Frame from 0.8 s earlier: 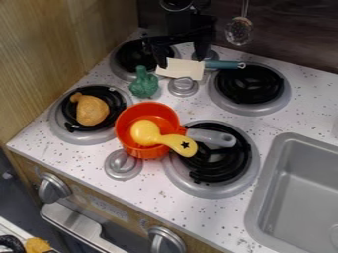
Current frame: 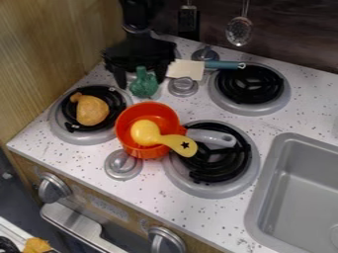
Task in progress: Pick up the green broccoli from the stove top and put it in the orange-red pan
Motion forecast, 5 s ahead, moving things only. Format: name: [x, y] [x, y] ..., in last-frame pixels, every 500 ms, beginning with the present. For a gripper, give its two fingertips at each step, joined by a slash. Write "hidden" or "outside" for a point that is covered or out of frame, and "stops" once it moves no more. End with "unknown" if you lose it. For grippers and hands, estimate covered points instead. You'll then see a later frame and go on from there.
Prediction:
green broccoli: [144, 85] [144, 85] [144, 85] [143, 85] [141, 85] [143, 84] [147, 76] [156, 85] [157, 100] [156, 111] [158, 113]
black robot gripper: [123, 88]/[160, 83] [116, 81]/[152, 75] [120, 82]/[155, 75] [125, 82]/[152, 77] [129, 82]/[149, 79] [133, 80]/[150, 77] [137, 72]/[154, 68] [146, 82]/[163, 76] [147, 97]/[163, 90] [146, 108]/[161, 100] [149, 105]/[168, 93]

